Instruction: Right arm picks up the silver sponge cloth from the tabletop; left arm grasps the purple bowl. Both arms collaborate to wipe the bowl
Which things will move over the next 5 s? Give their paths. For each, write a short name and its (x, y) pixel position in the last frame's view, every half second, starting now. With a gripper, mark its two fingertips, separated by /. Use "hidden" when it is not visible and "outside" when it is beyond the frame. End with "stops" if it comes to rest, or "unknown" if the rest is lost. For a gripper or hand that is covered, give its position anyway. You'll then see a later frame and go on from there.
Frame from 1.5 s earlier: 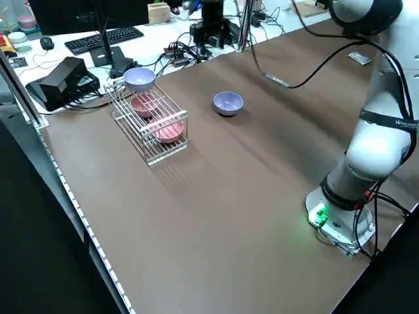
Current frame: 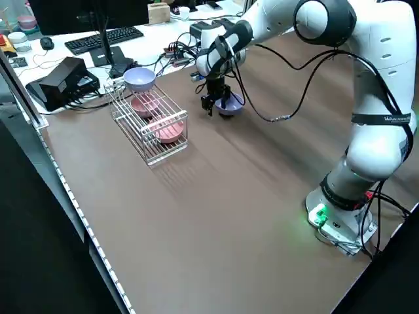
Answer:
purple bowl: (229, 104) (232, 101) (234, 98) (266, 77) (283, 71) (292, 71) (301, 71) (304, 72) stops
left gripper: (210, 116)/(224, 108) (216, 110)/(224, 105) (221, 105)/(225, 102) (255, 86)/(258, 83) (274, 80)/(277, 77) (284, 81)/(287, 78) (295, 81)/(298, 78) (298, 82)/(301, 79) stops
right gripper: outside outside outside outside outside outside (325, 54)/(327, 56) (320, 59)/(323, 61) (314, 65)/(317, 67) (310, 70)/(312, 72) (308, 72)/(310, 73)

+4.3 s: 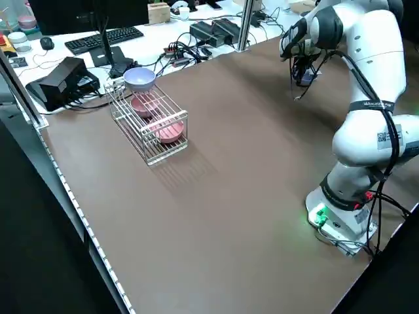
silver sponge cloth: (313, 72) (311, 74) (308, 76) (308, 76) (307, 75) (307, 75) (307, 75) (306, 75) (309, 74) (315, 70) (321, 56)
right gripper: (310, 69)/(313, 71) (308, 71)/(311, 73) (306, 73)/(309, 75) (306, 72)/(309, 74) (305, 72)/(308, 74) (305, 72)/(308, 74) (305, 72)/(307, 74) (305, 71)/(307, 73) (307, 71)/(310, 73) (313, 67)/(315, 69) (319, 53)/(322, 55)

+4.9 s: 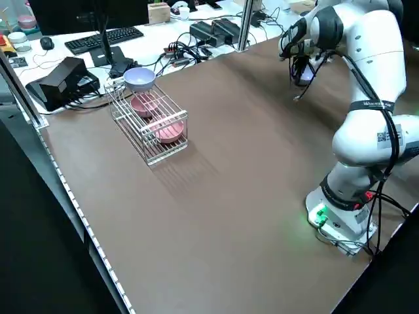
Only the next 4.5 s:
purple bowl: (302, 73) (285, 68) (260, 78) (234, 88) (222, 95) (223, 97) stops
silver sponge cloth: (321, 56) hidden hidden (350, 54) stops
left gripper: (297, 83)/(299, 80) (278, 75)/(281, 72) (250, 84)/(254, 82) (222, 95)/(225, 92) (207, 91)/(213, 87) (203, 74)/(216, 69) (202, 56)/(221, 49) (222, 28)/(242, 23) (232, 17)/(252, 13) (232, 20)/(251, 16)

